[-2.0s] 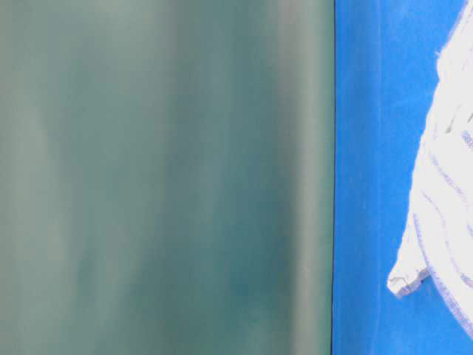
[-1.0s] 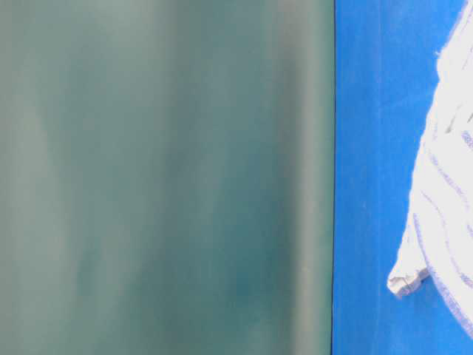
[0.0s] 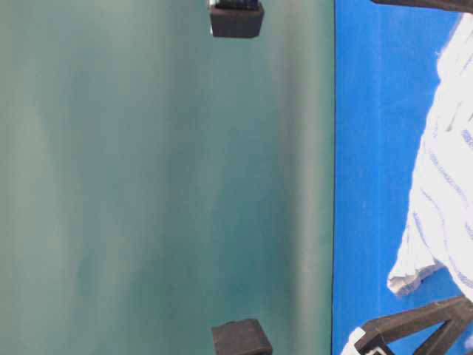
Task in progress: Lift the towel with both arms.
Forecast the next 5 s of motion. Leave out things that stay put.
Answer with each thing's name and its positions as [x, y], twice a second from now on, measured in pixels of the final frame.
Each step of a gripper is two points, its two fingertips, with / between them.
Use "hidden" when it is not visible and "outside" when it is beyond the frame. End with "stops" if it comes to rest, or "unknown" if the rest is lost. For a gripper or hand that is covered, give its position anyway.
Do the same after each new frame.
white towel with blue stripes: [446, 176] [446, 180] [405, 171] [279, 162] [164, 168] [123, 172] [138, 156] [344, 147] [424, 144] stops
left gripper: [472, 311]/[466, 297] [472, 308]/[469, 300] [409, 327]/[404, 320] [228, 323]/[222, 316] [99, 322]/[92, 317] outside outside [164, 299]/[155, 291] [253, 271]/[238, 264] [396, 222]/[361, 224] [441, 212]/[421, 211]
right gripper: [472, 6]/[472, 12] [472, 5]/[472, 10] [406, 17]/[403, 22] [226, 48]/[219, 54] [104, 64]/[98, 70] outside outside [203, 42]/[194, 51] [299, 39]/[289, 52] [424, 37]/[412, 53] [472, 44]/[465, 55]

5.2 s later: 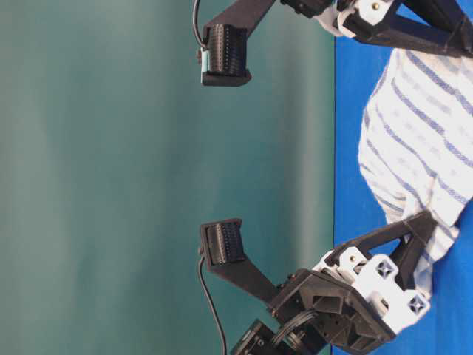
white towel with blue stripes: [423, 146] [366, 168] [271, 178] [163, 180] [134, 187] [317, 192] [431, 196] [431, 196] [431, 196] [431, 196] [401, 199]
left gripper: [434, 218]/[429, 212] [314, 234]/[307, 227] [156, 254]/[150, 248] [33, 271]/[27, 266] outside outside [215, 330]/[205, 318] [347, 329]/[339, 317] [426, 321]/[421, 312] [472, 311]/[472, 305] [411, 328]/[399, 321]
right gripper: [472, 50]/[468, 56] [344, 68]/[338, 74] [174, 77]/[167, 86] [40, 77]/[32, 87] outside outside [186, 70]/[175, 78] [323, 70]/[300, 80] [414, 73]/[391, 82] [472, 77]/[456, 85] [405, 89]/[397, 96]

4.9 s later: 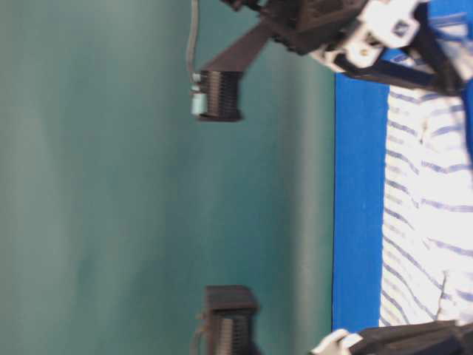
white towel with blue stripes: [430, 200] [302, 198] [178, 185] [145, 205] [286, 165] [422, 124] [420, 124] [420, 123] [420, 120] [419, 118] [377, 145]
left gripper: [472, 329]/[460, 322] [203, 324]/[196, 317] outside outside outside outside [197, 268]/[179, 259] [353, 238]/[326, 227] [401, 217]/[385, 208] [447, 197]/[441, 190] [359, 242]/[353, 235]
right gripper: [463, 88]/[456, 94] [209, 94]/[202, 101] outside outside outside outside [192, 58]/[178, 65] [343, 51]/[322, 58] [406, 55]/[391, 61] [465, 60]/[455, 66] [343, 82]/[336, 88]

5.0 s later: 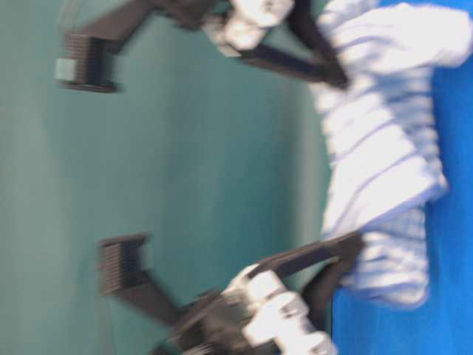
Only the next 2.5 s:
white towel with blue stripes: [381, 144] [201, 163] [85, 181] [138, 172] [373, 117] [432, 127]
left gripper: [364, 241]/[358, 234] [146, 295]/[140, 288] outside outside outside [7, 346]/[4, 339]
right gripper: [348, 81]/[341, 87] [118, 112]/[111, 117] outside outside outside outside

